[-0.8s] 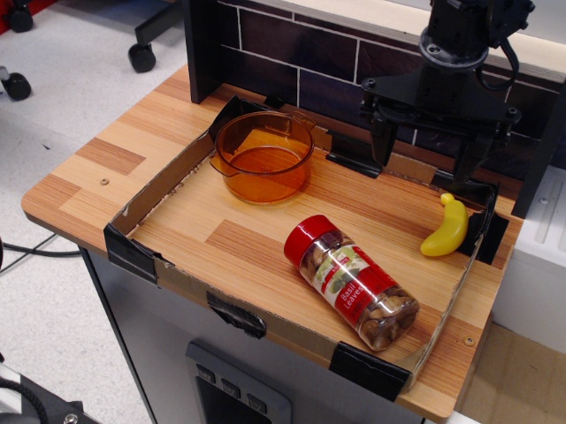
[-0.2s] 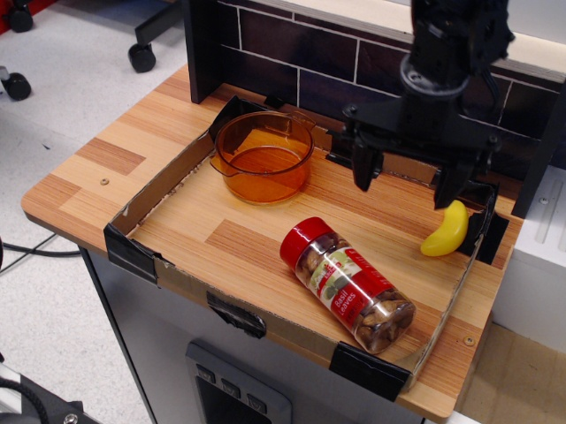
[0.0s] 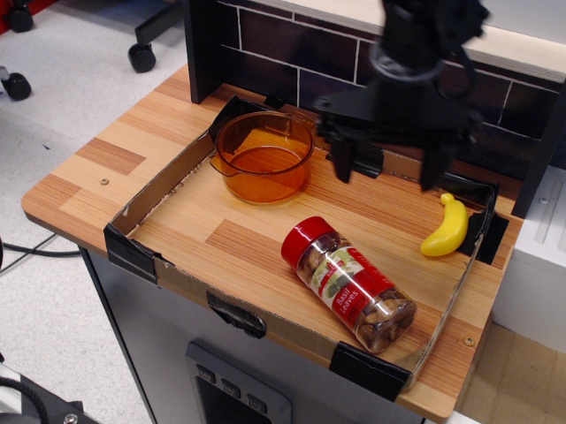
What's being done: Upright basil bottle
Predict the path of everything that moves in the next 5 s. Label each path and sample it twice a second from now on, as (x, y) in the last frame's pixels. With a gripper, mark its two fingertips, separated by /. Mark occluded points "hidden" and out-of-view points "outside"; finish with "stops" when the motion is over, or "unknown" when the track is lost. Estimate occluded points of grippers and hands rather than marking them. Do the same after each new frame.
basil bottle with red cap: (348, 284) (348, 284) (348, 284) (348, 284) (348, 284) (346, 286) (343, 288) (335, 269) (326, 237) (332, 212) (341, 206)
black robot gripper: (343, 181)/(426, 189) (299, 194)/(377, 183) (273, 210)/(344, 187) (271, 233)/(336, 206) (270, 255)/(328, 224) (275, 270)/(334, 237) (277, 277)/(336, 244) (273, 251)/(336, 220) (270, 212)/(341, 185) (281, 188)/(358, 165) (295, 167)/(373, 145)

